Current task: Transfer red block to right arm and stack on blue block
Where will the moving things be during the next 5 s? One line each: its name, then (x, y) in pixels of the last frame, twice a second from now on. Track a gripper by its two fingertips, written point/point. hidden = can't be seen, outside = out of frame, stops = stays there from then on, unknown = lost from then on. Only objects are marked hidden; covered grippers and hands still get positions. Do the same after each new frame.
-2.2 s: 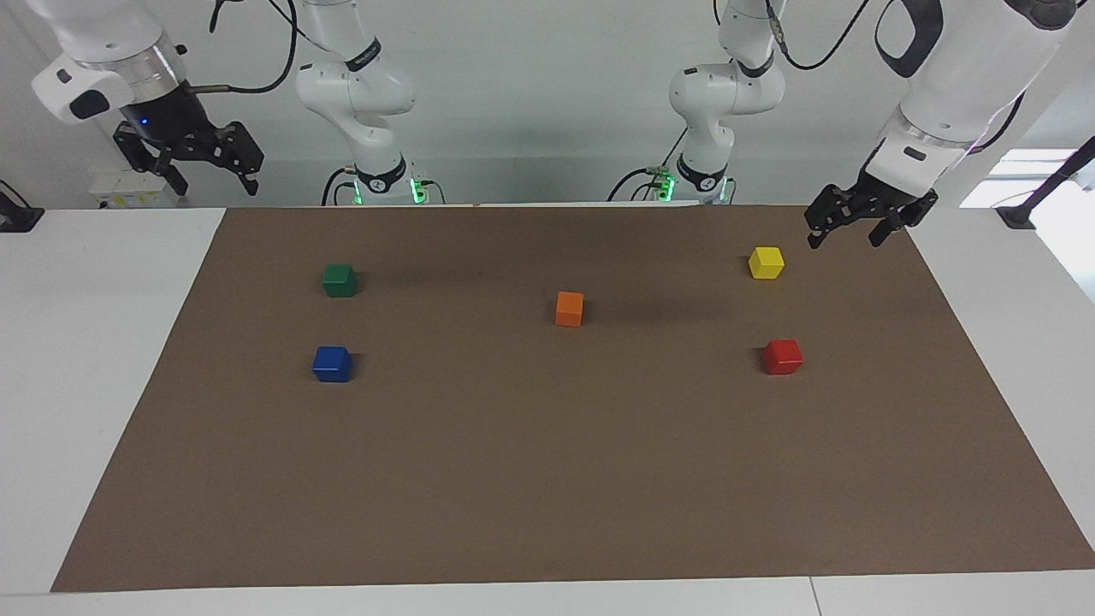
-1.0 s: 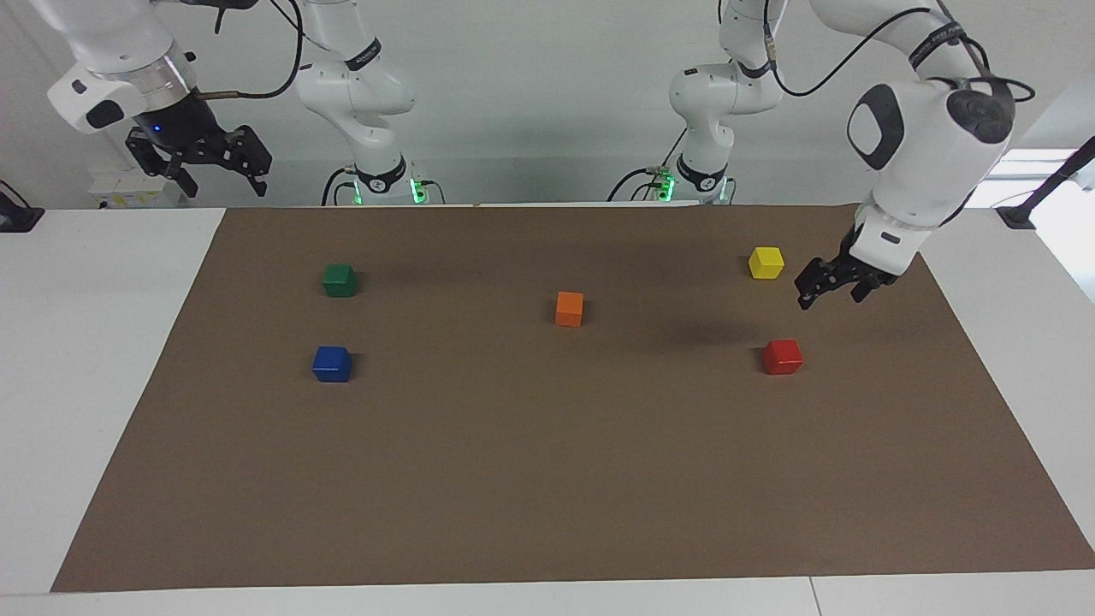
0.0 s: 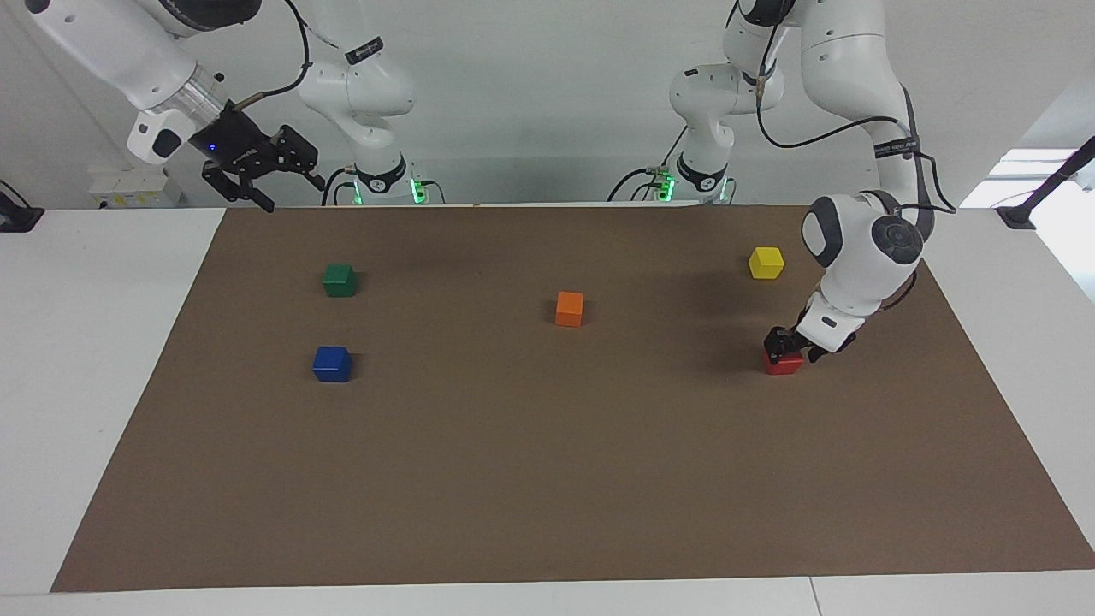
red block: (784, 356) (782, 353) (715, 275) (618, 196) (550, 183) (527, 191) (520, 193) (519, 192) (520, 189) (521, 188) (521, 180)
robot's left gripper: (775, 361)/(815, 358) (778, 362)/(802, 356) (718, 272)/(736, 260) (603, 189)/(609, 169) (567, 210)/(562, 185) (538, 202)/(533, 179) (531, 205)/(526, 183) (529, 203)/(525, 182) (528, 201)/(523, 180) (529, 200)/(525, 178) (571, 219)/(564, 183)
robot's right gripper: (270, 205)/(319, 186) (324, 234)/(355, 201) (365, 249)/(375, 206) (413, 230)/(402, 184) (451, 221)/(425, 177) (497, 218)/(464, 178) (520, 212)/(480, 176) (530, 207)/(488, 171) (535, 196)/(506, 171) (536, 193)/(509, 170) (537, 182)/(509, 160)

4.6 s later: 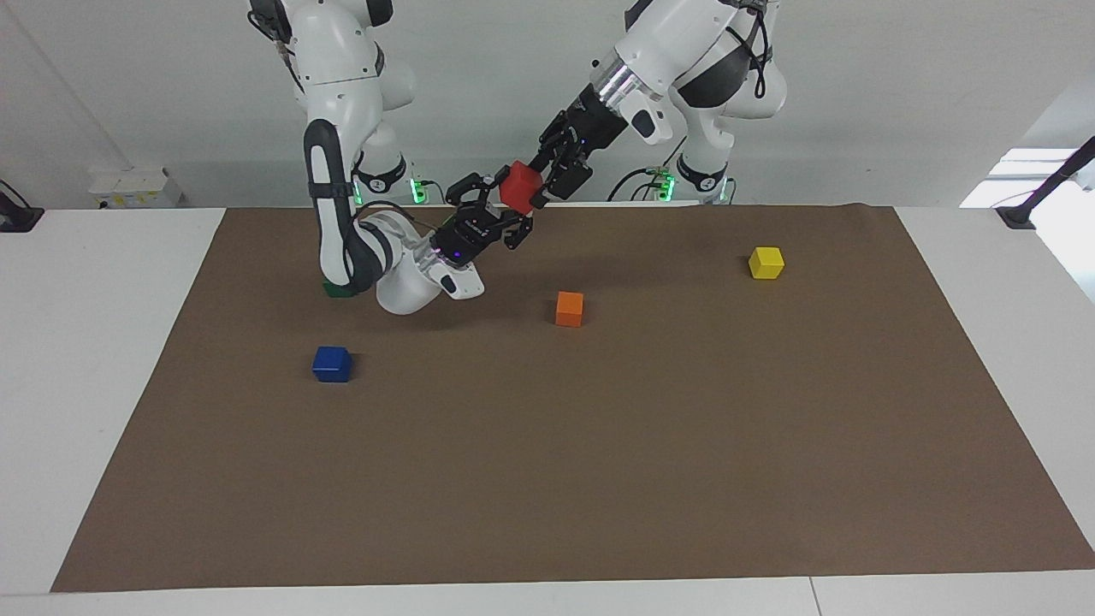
red block: (522, 188) (521, 178) (465, 167) (388, 185) (338, 233) (311, 293) (316, 340) (321, 347) (327, 348) stops
robot's left gripper: (532, 202)/(527, 175) (600, 231)/(590, 195) (718, 280)/(730, 255) (795, 327)/(837, 305) (830, 296)/(887, 282) (808, 270)/(864, 257) (804, 261)/(860, 247) (792, 261)/(846, 249) (799, 262)/(851, 249) stops
robot's right gripper: (537, 193)/(510, 170) (536, 180)/(508, 156) (480, 184)/(463, 152) (387, 191)/(398, 162) (312, 245)/(343, 231) (293, 296)/(330, 288) (300, 339)/(335, 337) (310, 347)/(343, 346) stops

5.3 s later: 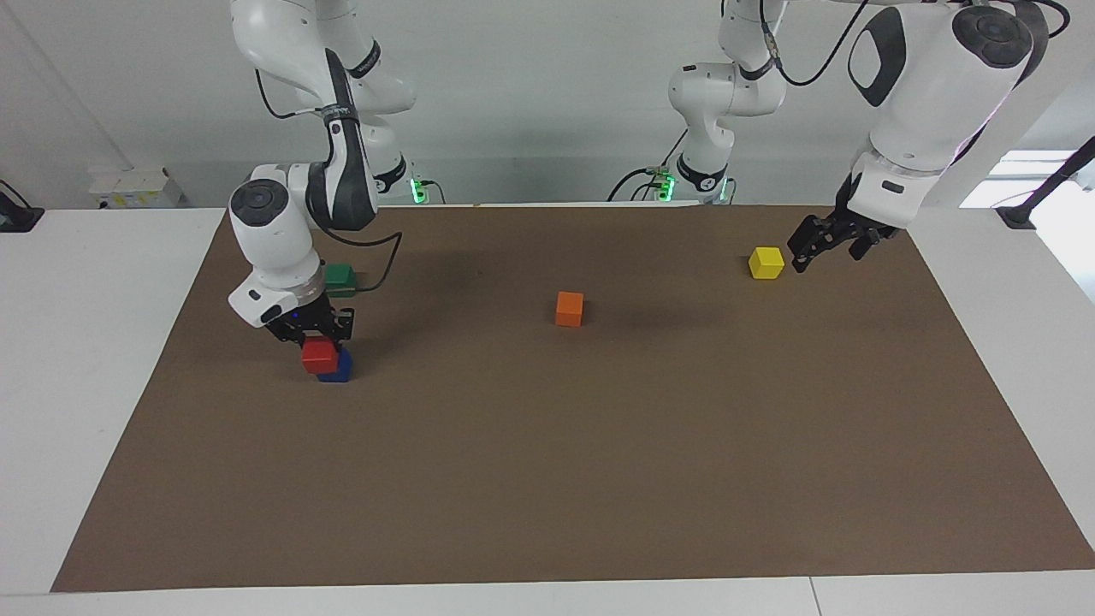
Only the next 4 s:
robot's right gripper: (306, 349)/(336, 348) (307, 349)/(336, 348) (304, 348)/(335, 348) (293, 344)/(342, 344) (261, 309)/(319, 309) (223, 236)/(284, 234) (220, 189)/(281, 186) (207, 213)/(269, 208) (195, 220)/(261, 218)

